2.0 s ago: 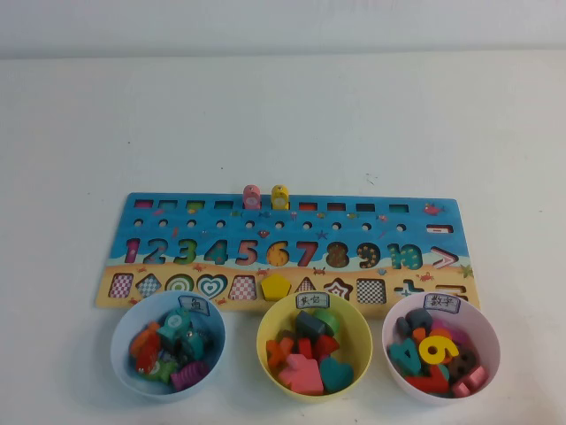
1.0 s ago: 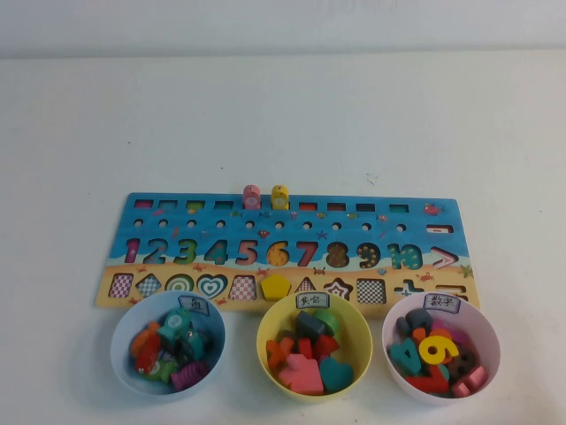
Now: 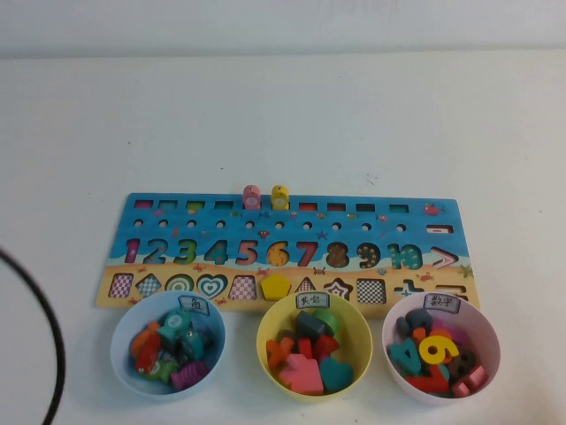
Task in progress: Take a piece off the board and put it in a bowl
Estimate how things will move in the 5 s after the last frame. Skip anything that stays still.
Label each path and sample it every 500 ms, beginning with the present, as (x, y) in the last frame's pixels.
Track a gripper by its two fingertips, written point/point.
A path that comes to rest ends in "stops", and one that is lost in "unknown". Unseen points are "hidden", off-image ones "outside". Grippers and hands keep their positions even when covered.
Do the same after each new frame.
robot's left gripper: outside outside (143, 142)/(143, 142) (222, 165)/(222, 165) (215, 171)/(242, 179) (217, 185)/(242, 193) (217, 199)/(241, 207) (214, 199)/(238, 206) (219, 206)/(241, 212) (223, 207)/(238, 211) (223, 207)/(238, 211)

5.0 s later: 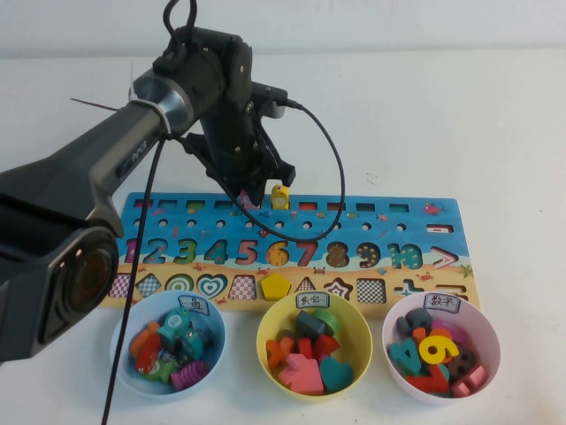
pink wooden fish piece: (250, 197) (250, 196) (248, 174) (202, 195) (163, 307) (170, 330) (165, 333) (160, 336) stops
robot's left gripper: (223, 207)/(238, 211) (223, 206)/(238, 210) (219, 185)/(234, 189) (156, 195)/(174, 202) (121, 345)/(139, 353) (128, 328)/(166, 346) (92, 294)/(92, 295) (41, 417)/(42, 417) (12, 379)/(13, 380) outside outside

